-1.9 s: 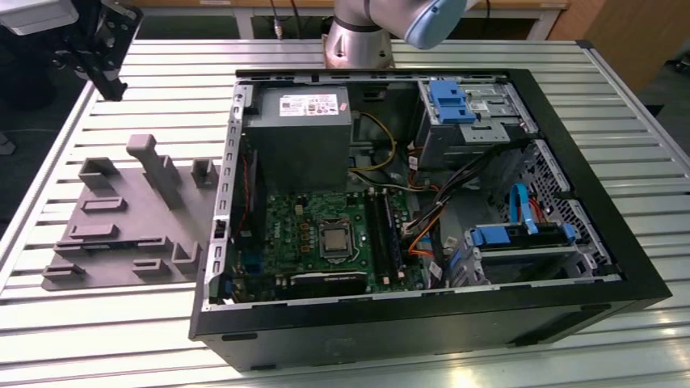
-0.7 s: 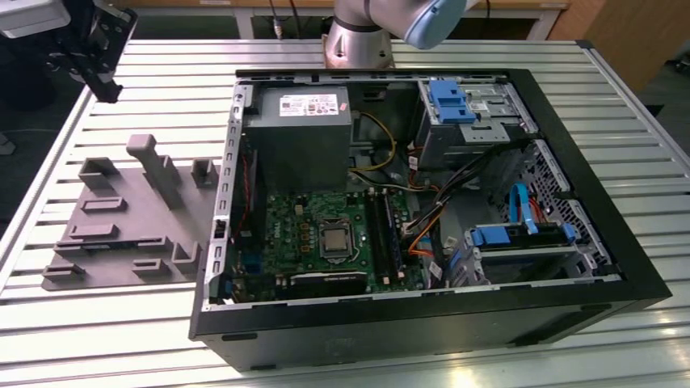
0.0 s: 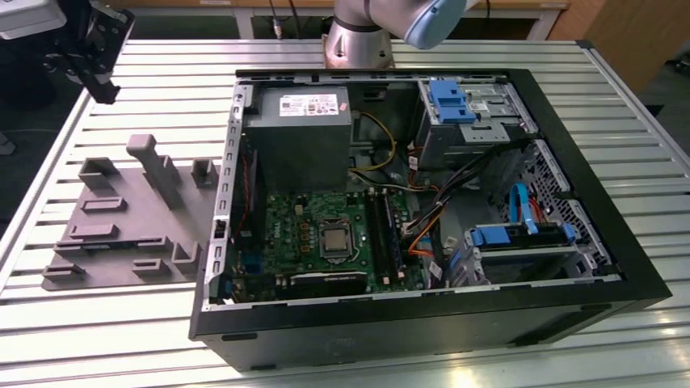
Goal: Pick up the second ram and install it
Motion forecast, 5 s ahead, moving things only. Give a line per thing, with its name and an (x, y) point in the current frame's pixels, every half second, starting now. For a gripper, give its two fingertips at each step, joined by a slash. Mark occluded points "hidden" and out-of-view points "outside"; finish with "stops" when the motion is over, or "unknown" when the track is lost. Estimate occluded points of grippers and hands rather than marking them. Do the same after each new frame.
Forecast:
gripper: (113, 105)/(112, 105) (111, 106)/(110, 106) (108, 107)/(108, 107) (106, 108)/(105, 108) (104, 108)/(103, 108) (101, 109)/(101, 109) (99, 110)/(99, 110) (98, 112)/(97, 112) (96, 113)/(96, 113) stops

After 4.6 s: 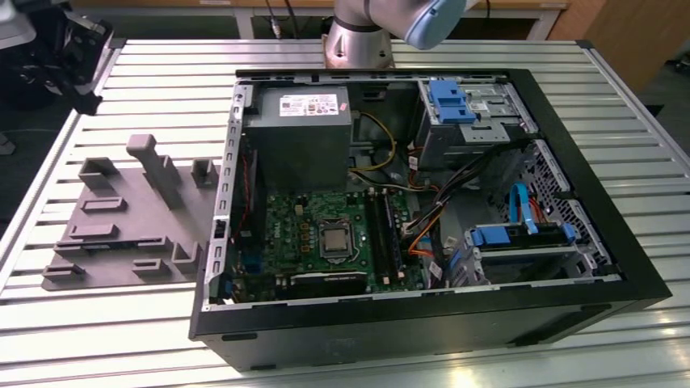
gripper: (95, 115)/(95, 115) (94, 117)/(93, 117) (93, 119)/(92, 119) (91, 121)/(91, 121) (90, 123)/(90, 123) (89, 125)/(88, 125) (87, 127)/(87, 127) (86, 129)/(85, 129) (84, 131)/(84, 131) stops

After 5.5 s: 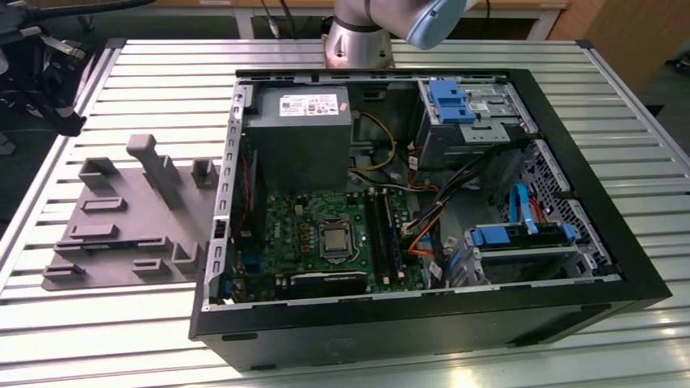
gripper: (79, 137)/(79, 137) (78, 139)/(77, 139) (77, 141)/(76, 141) (75, 143)/(75, 143) (74, 145)/(74, 145) (73, 147)/(72, 147) (71, 149)/(71, 149) (70, 152)/(69, 152) (69, 154)/(68, 154) stops

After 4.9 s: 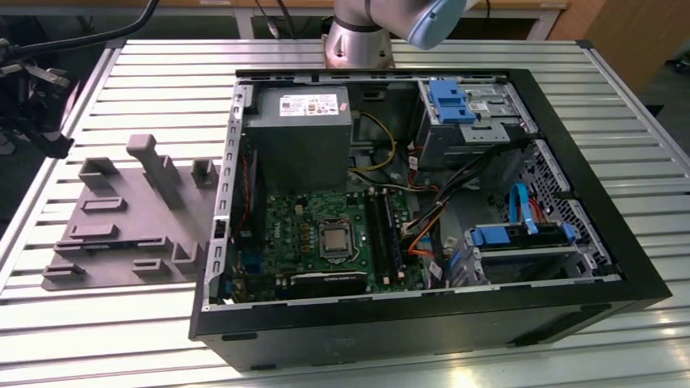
gripper: (67, 158)/(67, 158) (67, 161)/(67, 161) (67, 163)/(67, 163) (68, 166)/(68, 166) (69, 168)/(68, 168) (69, 171)/(69, 171) (70, 173)/(70, 173) (70, 176)/(70, 176) stops

